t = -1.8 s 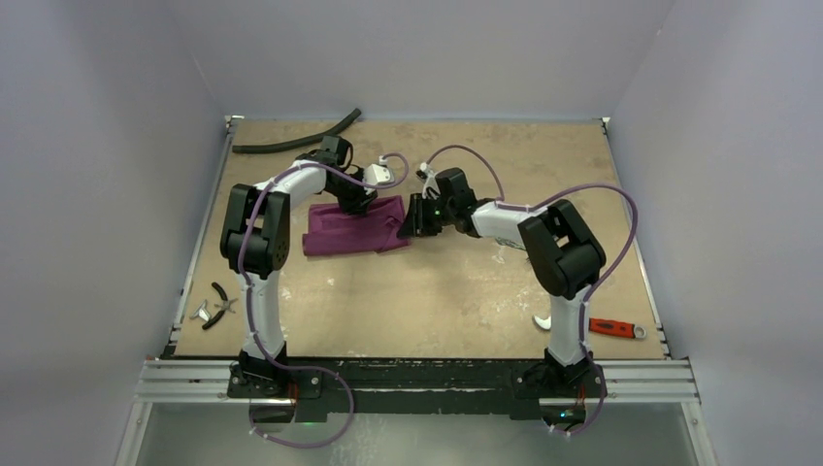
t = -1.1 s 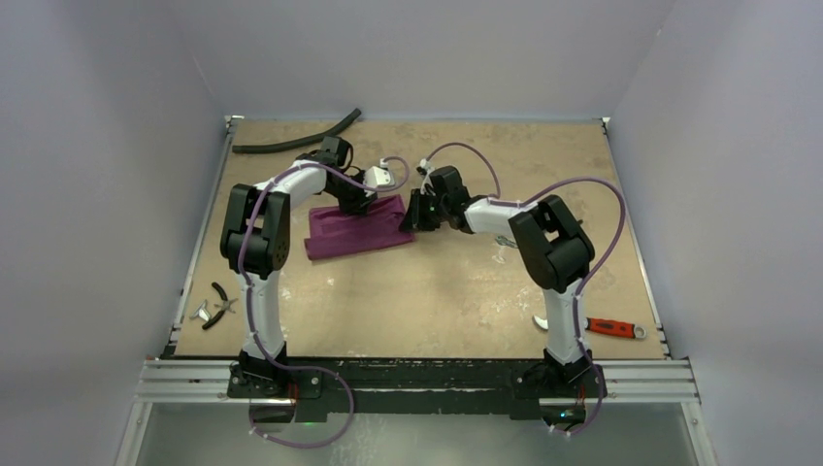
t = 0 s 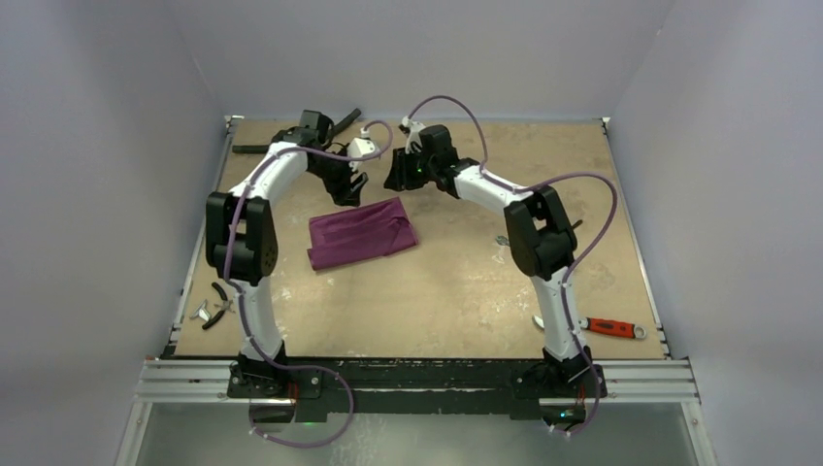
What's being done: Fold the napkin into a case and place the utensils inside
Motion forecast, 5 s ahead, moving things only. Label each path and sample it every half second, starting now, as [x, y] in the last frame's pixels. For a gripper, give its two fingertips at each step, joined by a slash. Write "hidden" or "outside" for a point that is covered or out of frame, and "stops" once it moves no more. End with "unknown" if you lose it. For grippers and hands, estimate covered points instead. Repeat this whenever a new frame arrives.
purple cloth napkin: [363, 233] [365, 237] [391, 243] [402, 247] [406, 248] stops
robot's left gripper: [353, 186]/[361, 204] [336, 262]/[339, 276] [350, 219]/[352, 234] [370, 183]/[375, 208] [386, 245]/[385, 275] [395, 262]/[394, 282] [396, 272]/[395, 289] [395, 278]/[394, 287] [392, 281]/[392, 282] [386, 289]/[386, 291] [386, 290]/[385, 291]
robot's right gripper: [385, 186]/[393, 184] [382, 213]/[384, 213] [416, 256]/[418, 256] [415, 246]/[418, 246] [424, 236]/[424, 236] [433, 236]/[433, 236] [432, 236]/[432, 236] [433, 237]/[433, 237] [433, 237]/[433, 237] [434, 236]/[434, 236] [440, 236]/[447, 238]

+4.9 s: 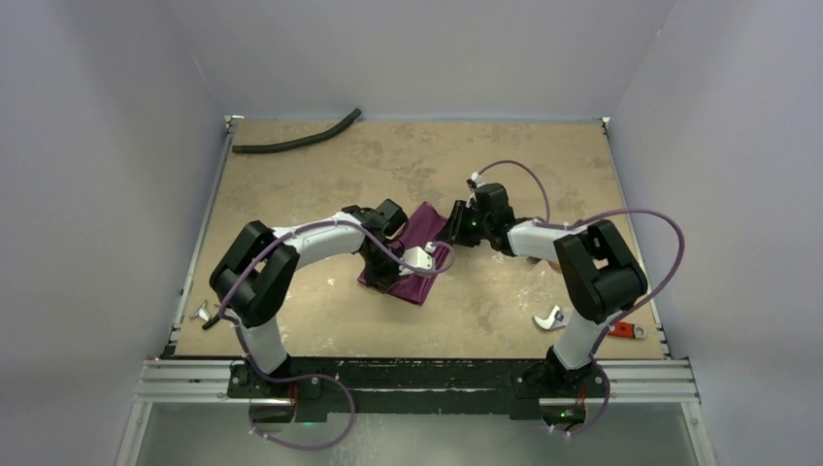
robot's left gripper: [386, 290]/[386, 291] [385, 289]/[385, 291] [384, 288]/[383, 290] [387, 270]/[385, 283] [397, 255]/[399, 264] [395, 255]/[396, 261] [394, 257]/[394, 262] [391, 260]/[391, 266] [389, 261]/[389, 266] [385, 261]/[385, 266] [384, 247]/[383, 259]
robot's right gripper: [438, 237]/[445, 238] [416, 207]/[420, 208] [401, 223]/[404, 225] [400, 223]/[405, 224] [403, 224]/[408, 226] [403, 211]/[411, 213] [410, 227]/[415, 228] [392, 223]/[396, 224] [409, 216]/[413, 217] [429, 205]/[434, 206] [415, 237]/[419, 236]

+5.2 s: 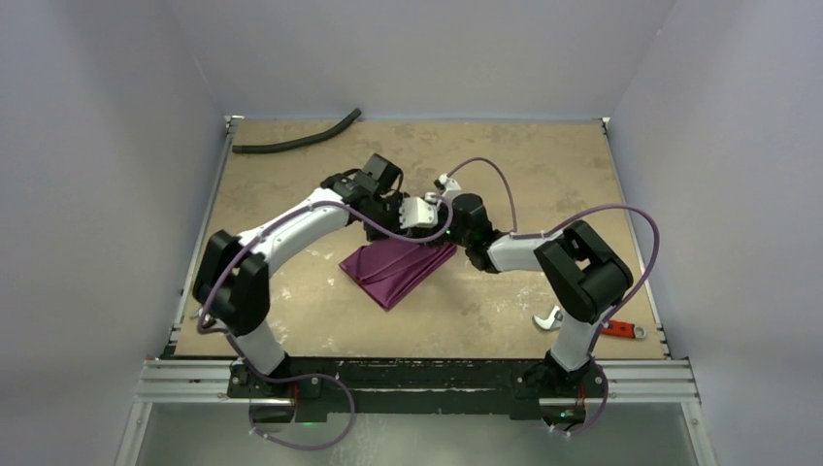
robot's left gripper: [386, 220]/[387, 237] [341, 193]/[368, 224] [350, 245]/[364, 257] [352, 259]/[363, 268] [359, 263]/[361, 264] [351, 246]/[352, 247] [341, 253]/[342, 254] [343, 253]/[350, 262] [348, 245]/[357, 254] [343, 255]/[344, 256] [344, 266]/[344, 267]
robot's right gripper: [405, 233]/[408, 232] [402, 244]/[402, 244] [395, 276]/[395, 276] [390, 285]/[390, 285] [382, 284]/[382, 284] [373, 278]/[373, 278] [373, 278]/[373, 278] [372, 275]/[372, 275] [375, 281]/[375, 281] [377, 276]/[377, 276] [359, 261]/[359, 261]

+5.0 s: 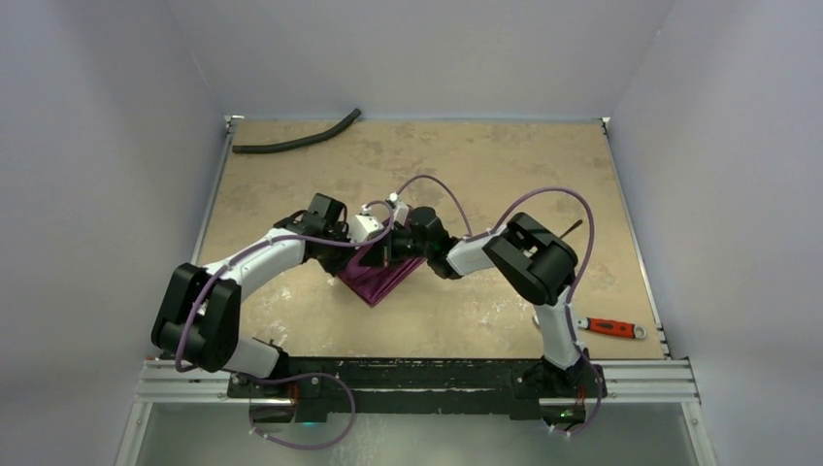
purple cloth napkin: [385, 256] [382, 258] [382, 259] [382, 259] [382, 260] [386, 258] [393, 254] [401, 252] stops
robot's left gripper: [344, 266]/[345, 267] [348, 264]/[349, 266] [337, 280]/[338, 282] [340, 281]/[341, 283] [340, 290]/[340, 291] [333, 283]/[334, 285] [338, 247]/[339, 249] [340, 222]/[341, 230] [341, 250]/[330, 286] [355, 266]/[345, 285] [365, 261]/[356, 275]
robot's right gripper: [359, 263]/[359, 263] [360, 274]/[360, 274] [359, 274]/[359, 274] [353, 278]/[353, 278] [352, 281]/[352, 281] [369, 255]/[369, 255] [403, 254]/[403, 254] [407, 235]/[407, 235] [374, 233]/[374, 233] [372, 230]/[372, 230] [374, 250]/[374, 250]

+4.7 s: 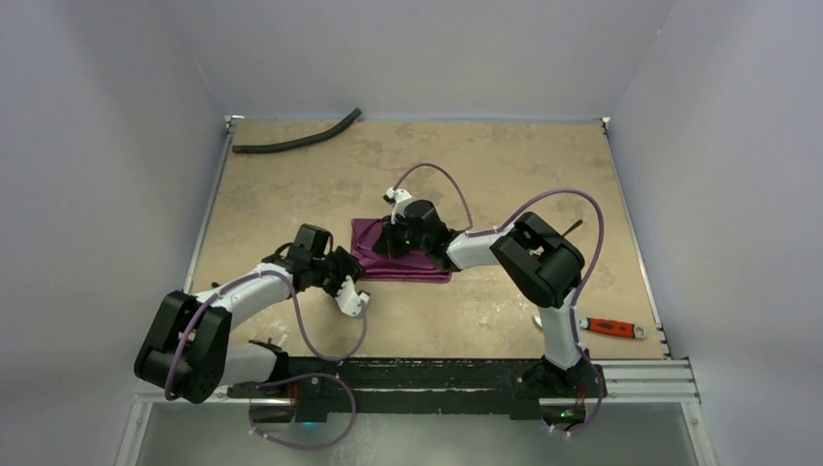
robot's left gripper: [358, 261]/[349, 278] [367, 263]/[361, 273] [365, 269]/[364, 270] [365, 255]/[361, 266] [362, 268]/[354, 281] [375, 263]/[361, 279] [372, 270]/[368, 275] [369, 270]/[368, 271] [366, 273]/[364, 276] [364, 252]/[355, 280] [345, 206]/[359, 240]
robot's right gripper: [374, 247]/[374, 247] [374, 250]/[374, 250] [375, 252]/[375, 252] [375, 252]/[375, 252] [375, 253]/[375, 253] [374, 254]/[374, 254] [375, 255]/[375, 255] [379, 256]/[379, 256] [389, 253]/[400, 242] [394, 226]/[421, 207] [388, 288]/[405, 254]

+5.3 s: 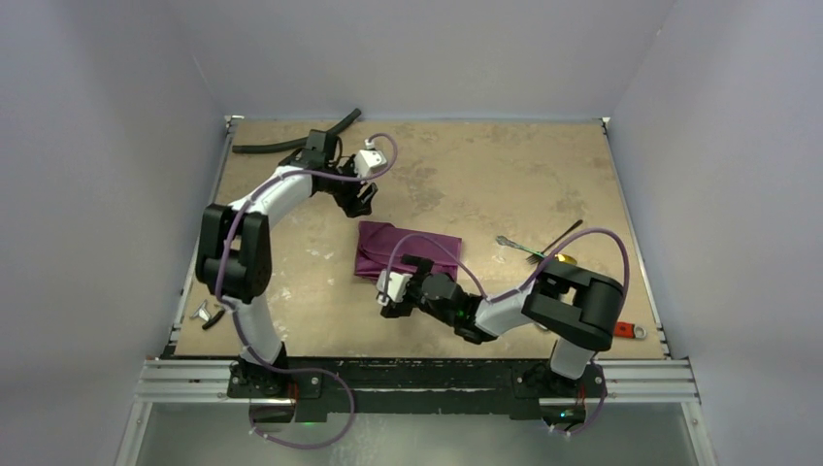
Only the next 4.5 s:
robot's left gripper: [361, 195]/[371, 212] [359, 223]/[367, 235] [362, 218]/[369, 229] [366, 220]/[370, 227] [368, 226]/[371, 231] [367, 229]/[369, 235] stops
robot's right gripper: [386, 291]/[399, 258] [379, 287]/[388, 255] [375, 282]/[380, 253] [367, 275]/[372, 249] [358, 276]/[362, 249] [371, 260]/[375, 242] [362, 255]/[369, 239] [359, 273]/[370, 246] [363, 290]/[368, 260] [362, 272]/[365, 254]

